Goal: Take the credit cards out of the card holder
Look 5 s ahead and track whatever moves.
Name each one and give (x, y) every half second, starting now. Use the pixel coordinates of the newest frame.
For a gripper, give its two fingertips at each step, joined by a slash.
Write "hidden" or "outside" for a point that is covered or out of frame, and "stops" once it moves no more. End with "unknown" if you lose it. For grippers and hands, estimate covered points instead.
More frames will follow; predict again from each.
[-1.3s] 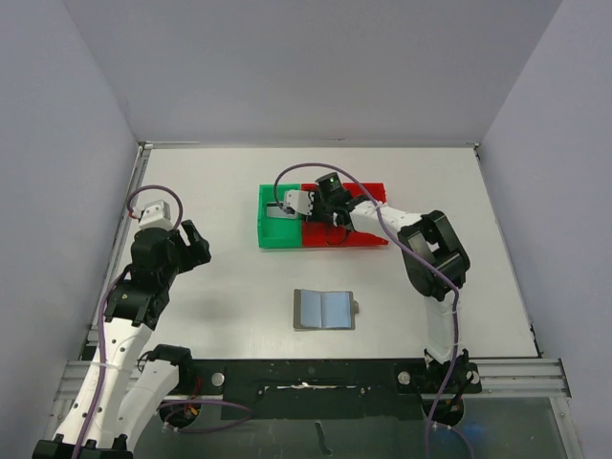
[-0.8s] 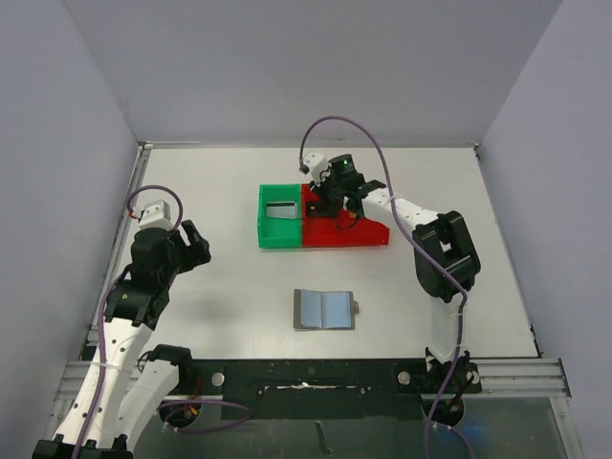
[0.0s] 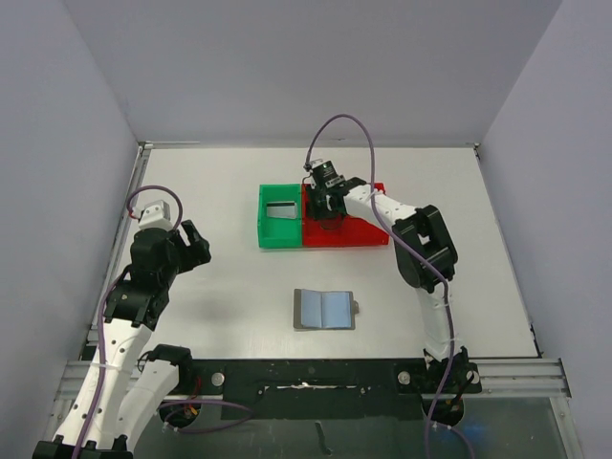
robot's left gripper: (181, 250)/(206, 242) (182, 250)/(206, 243) (182, 250)/(206, 243) (182, 250)/(206, 243) (184, 251)/(209, 243) (180, 251)/(207, 242) (182, 251)/(208, 243) (190, 254)/(216, 246) (216, 251)/(238, 247) (292, 292)/(307, 294) (306, 307)/(313, 308)
robot's right gripper: (314, 216)/(317, 215) (315, 217)/(319, 216) (313, 214)/(320, 212) (314, 207)/(325, 205) (340, 233)/(368, 231) (349, 268)/(377, 272) (340, 290)/(363, 293) (336, 296)/(354, 296) (321, 295)/(337, 294) (330, 308)/(345, 309) (336, 307)/(344, 308)

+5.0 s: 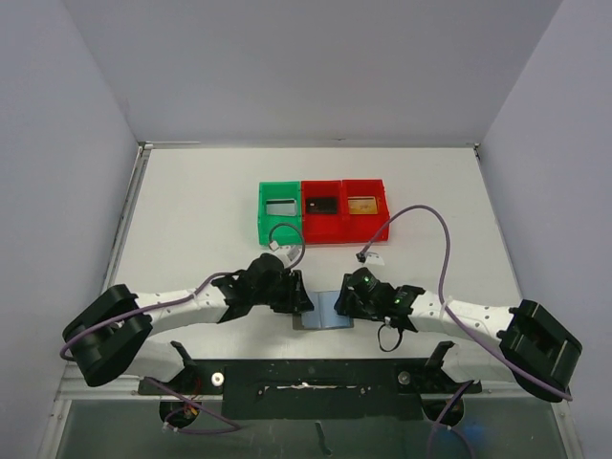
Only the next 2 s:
grey card holder with blue sleeves: (323, 310) (314, 311) (309, 312) stops
robot's left gripper: (306, 307)/(313, 307) (306, 313)/(309, 313) (291, 298)/(310, 299) (201, 233)/(229, 222) (147, 210)/(176, 193)
robot's right gripper: (336, 307)/(345, 308) (323, 306)/(327, 306) (334, 278)/(348, 280) (394, 228)/(422, 235) (427, 173)/(466, 179)

